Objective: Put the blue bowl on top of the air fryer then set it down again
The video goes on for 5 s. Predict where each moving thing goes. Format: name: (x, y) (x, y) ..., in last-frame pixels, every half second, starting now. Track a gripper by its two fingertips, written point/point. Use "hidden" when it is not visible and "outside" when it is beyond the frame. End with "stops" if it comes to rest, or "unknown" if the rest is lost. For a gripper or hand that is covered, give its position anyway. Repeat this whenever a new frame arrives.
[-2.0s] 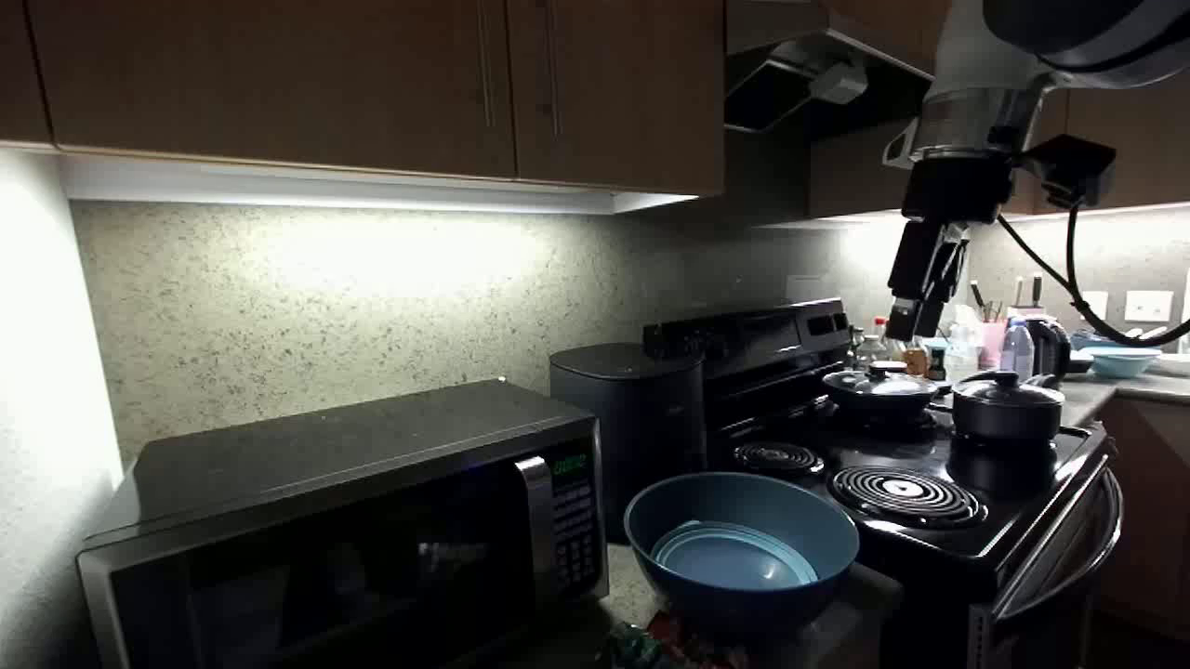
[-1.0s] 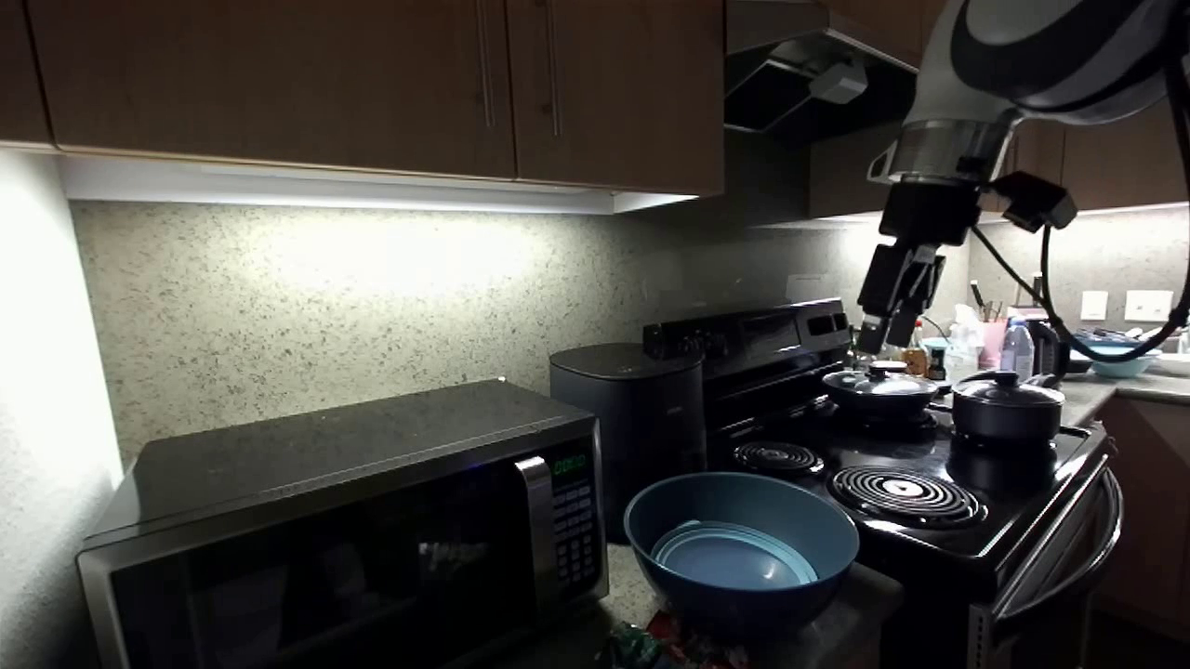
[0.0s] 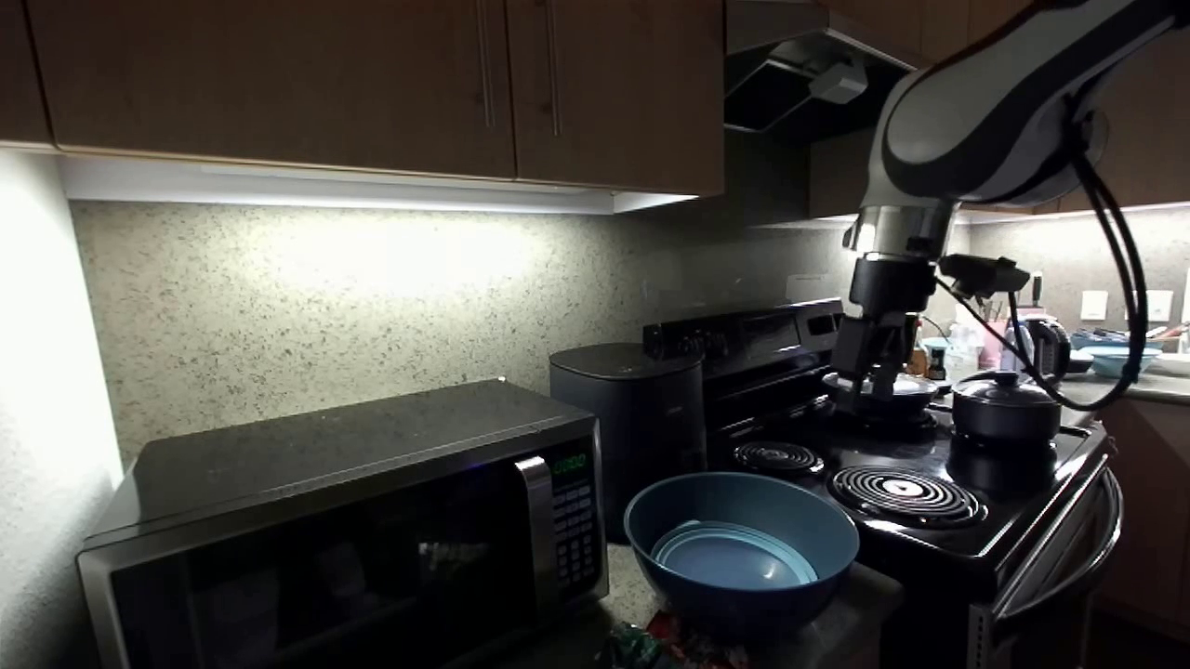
large blue bowl: (740, 554) (740, 554) (740, 554) (740, 554) (740, 554) (739, 549) (733, 528) (726, 506) (723, 483) (722, 460) (696, 392)
gripper: (881, 402)/(847, 413) (853, 459)/(812, 470) (848, 461)/(806, 472) (851, 485)/(808, 497) (827, 500)/(790, 511) (806, 516)/(790, 521) (805, 516)/(801, 517) (798, 475)/(794, 476) (802, 433)/(798, 433) (805, 418)/(802, 418) (786, 382)/(783, 381)

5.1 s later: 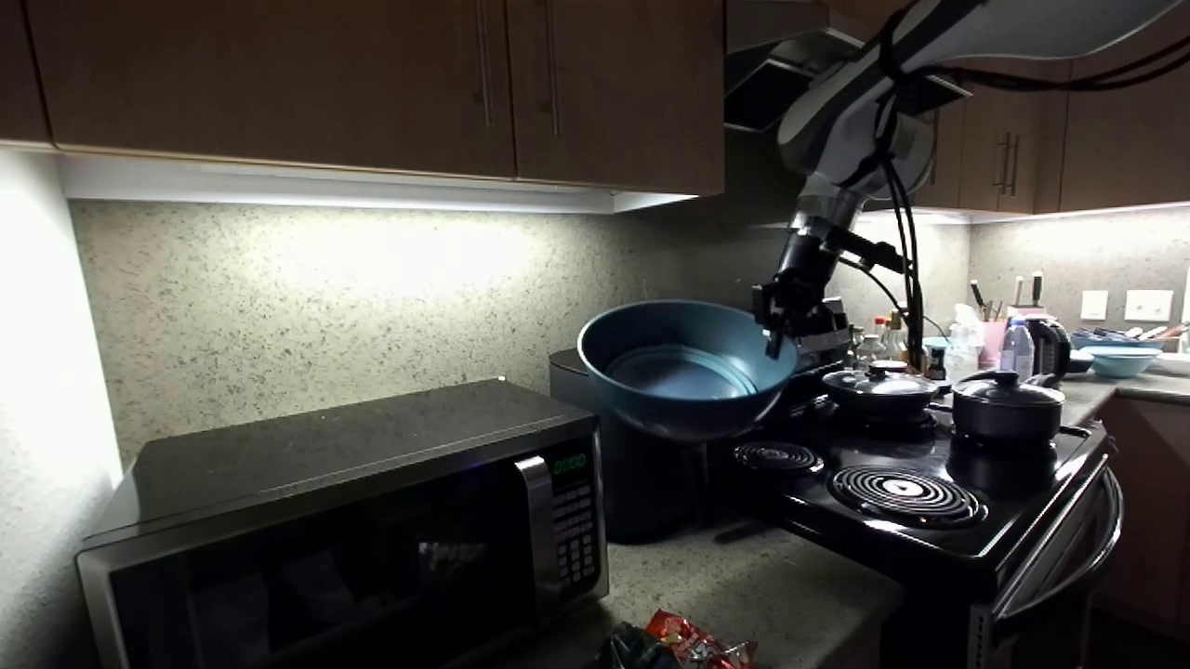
large blue bowl: (686, 368) (660, 321) (644, 315) (635, 312) (630, 312) (629, 320) (627, 327) (623, 328) (618, 329) (660, 337) (699, 377)
gripper: (776, 363)/(772, 362) (746, 329)/(743, 327) (736, 337)/(732, 335) (703, 313)/(700, 311) (710, 325)/(707, 323) (714, 324)/(701, 318) (722, 325)/(687, 308) (710, 324)/(695, 316) (705, 327)/(702, 325) (731, 333)/(727, 332) (834, 385)/(829, 384)

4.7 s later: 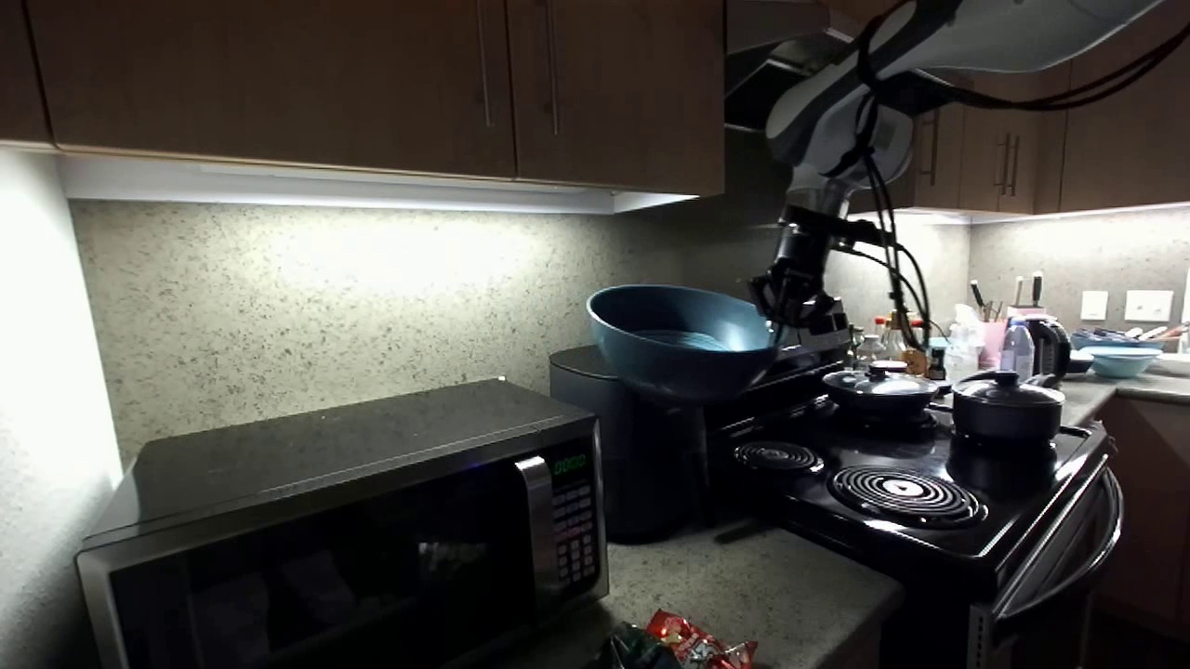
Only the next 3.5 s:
large blue bowl: (682, 342) (714, 409) (747, 479) (774, 553) (752, 541) (758, 545) (765, 548) (768, 550)
gripper: (777, 352)/(773, 351) (837, 390)/(832, 389) (845, 450)/(840, 449) (871, 508)/(866, 508) (838, 501)/(833, 501) (837, 495)/(817, 496) (838, 465)/(790, 467) (828, 408)/(771, 407)

